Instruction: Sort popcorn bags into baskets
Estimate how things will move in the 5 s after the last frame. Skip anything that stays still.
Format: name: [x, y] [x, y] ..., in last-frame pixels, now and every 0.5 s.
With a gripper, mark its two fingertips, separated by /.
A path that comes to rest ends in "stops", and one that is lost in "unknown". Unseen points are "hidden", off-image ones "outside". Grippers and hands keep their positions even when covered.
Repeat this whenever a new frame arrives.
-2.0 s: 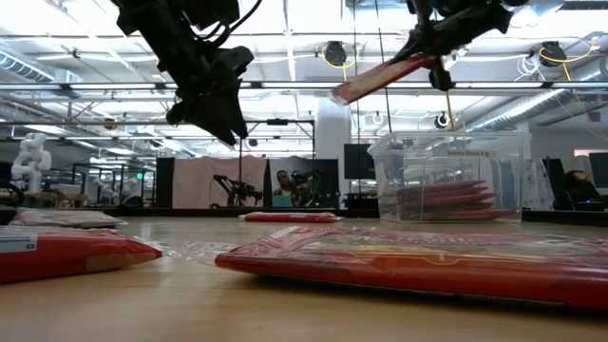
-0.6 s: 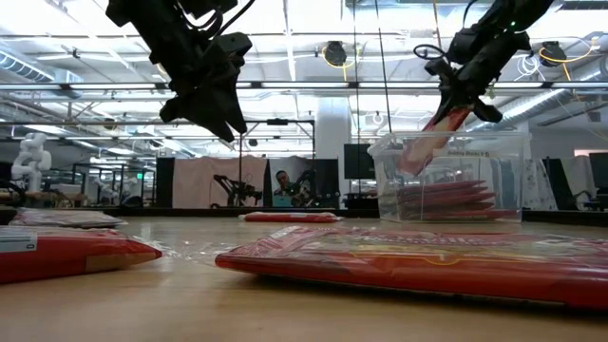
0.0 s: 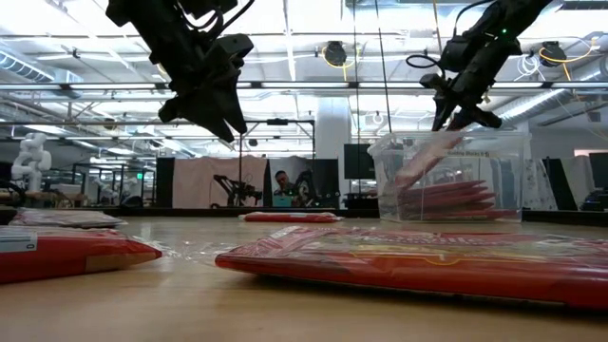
red popcorn bag: [429, 159] [433, 178] [438, 181] stops
red popcorn bag: [426, 265] [426, 265] [426, 265] [426, 265] [426, 265] [426, 265] [426, 265] [426, 265] [426, 265] [433, 266] [446, 267]
robot's left gripper: [233, 140]/[244, 131] [233, 140]/[244, 131] [230, 138]/[241, 127] [200, 114]/[217, 77] [192, 137]/[202, 104] [210, 139]/[215, 116] [196, 131]/[195, 107] [169, 85]/[142, 45] [247, 145]/[227, 103] [241, 276]/[223, 267] [249, 284]/[238, 277]
robot's right gripper: [433, 134]/[440, 139] [426, 114]/[436, 122] [423, 69]/[429, 80] [427, 36]/[430, 49] [442, 13]/[443, 31] outside/[453, 7] outside/[533, 3] [537, 31]/[560, 81] [570, 111]/[523, 168] outside/[570, 234] outside

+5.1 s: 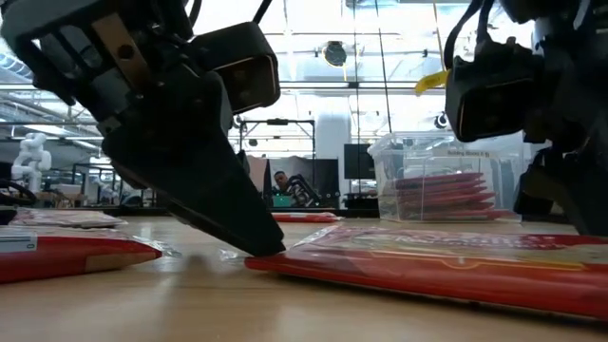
red popcorn bag: [448, 267] [457, 264] [442, 217] [424, 194] [403, 187] [386, 123] [364, 24] [361, 7] [364, 12] [367, 20] [382, 39]
robot's left gripper: [253, 284]/[244, 276] [245, 241]/[242, 222] [298, 110]/[303, 74] [317, 147]/[320, 104] [334, 181]/[334, 167] [331, 92]/[330, 89] outside [318, 7]/[318, 4] [316, 13]/[316, 10] [305, 24]/outside [248, 50]/[256, 22]
robot's right gripper: outside outside [522, 150]/[522, 150] [488, 146]/[488, 146] [470, 148]/[470, 148] [469, 75]/[469, 90] outside/[431, 4] outside/[394, 4] outside [378, 4]/[378, 5] [389, 19]/[389, 20]

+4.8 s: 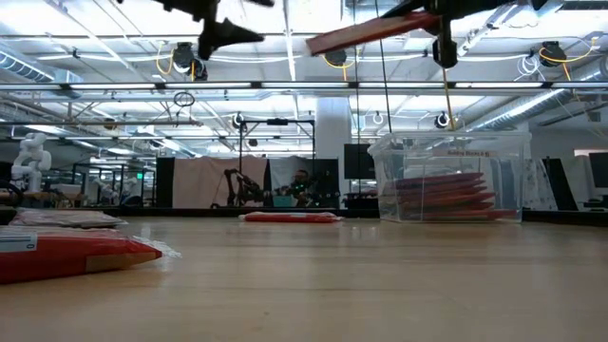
red popcorn bag: [372, 33] [397, 48] [399, 66] [413, 101] [427, 137] [433, 155] [436, 169] [438, 175] stops
robot's left gripper: [266, 37]/[274, 3] [245, 59]/[252, 40] [246, 60]/[251, 47] [241, 67]/[247, 55] [240, 69]/[246, 56] [240, 71]/[246, 58] [239, 74]/[246, 62] [232, 114]/[240, 105] [201, 131]/[214, 111] [15, 140]/[11, 97] outside
robot's right gripper: [382, 20]/[382, 21] [405, 30]/[405, 31] [406, 51]/[406, 51] [429, 84]/[429, 84] [429, 119]/[429, 120] [426, 132]/[430, 135] [425, 127]/[435, 134] [408, 82]/[414, 92] [395, 57]/[398, 71] [386, 29]/[391, 47] outside/[398, 11]

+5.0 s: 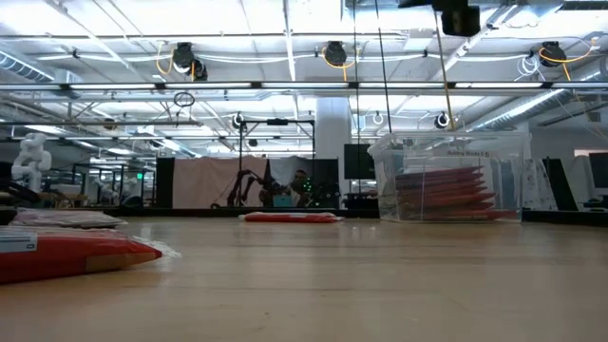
red popcorn bag: [65, 254] [65, 254] [85, 256] [139, 211] [198, 158] [241, 110] [265, 67] [288, 28] [307, 30] [334, 39] [384, 68]
robot's left gripper: outside outside outside outside [166, 55]/[166, 55] [258, 19]/[258, 19] outside outside outside outside [311, 26]/outside
robot's right gripper: outside/[400, 9] outside outside outside outside outside outside/[359, 19] [327, 22]/[332, 41] [305, 5]/[305, 16] [343, 28]/[343, 31] [382, 53]/[382, 55]

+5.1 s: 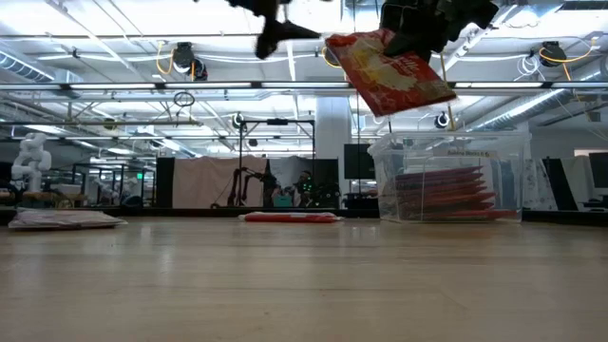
red popcorn bag: [390, 72] [388, 65] [385, 57] [380, 32] [375, 2] hidden hidden [366, 4] [373, 2] [388, 19] [414, 62]
robot's left gripper: [318, 34]/outside [354, 76]/[362, 47] [359, 66]/[360, 62] [331, 10]/[331, 9] outside outside outside [320, 26]/[324, 3] [271, 66]/[278, 51] [273, 73]/[280, 59] [265, 82]/[273, 68]
robot's right gripper: [384, 54]/[384, 56] [394, 64]/[394, 66] [391, 68]/[391, 71] [402, 25]/[403, 46] outside/[387, 3] outside outside outside [402, 2]/[401, 3] [402, 13]/[402, 14] [449, 74]/[449, 75]

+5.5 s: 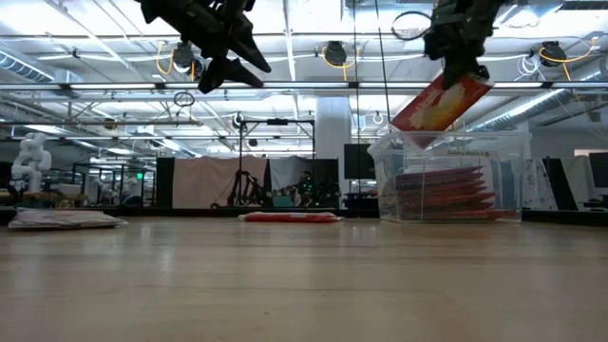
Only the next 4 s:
red popcorn bag: [441, 106] [429, 138] [431, 150] [437, 168] stops
robot's left gripper: [262, 85]/[269, 71] [264, 81]/[271, 67] [264, 84]/[270, 70] [247, 116]/[254, 105] [241, 141]/[248, 134] [254, 190]/[260, 194] [248, 205]/[257, 211] [253, 216]/[260, 221] [251, 219]/[251, 219]
robot's right gripper: [448, 87]/[449, 88] [430, 121]/[431, 122] [434, 132]/[441, 136] [422, 111]/[437, 118] [389, 37]/[398, 53] [381, 24]/[388, 45] [386, 32]/[393, 53] stops

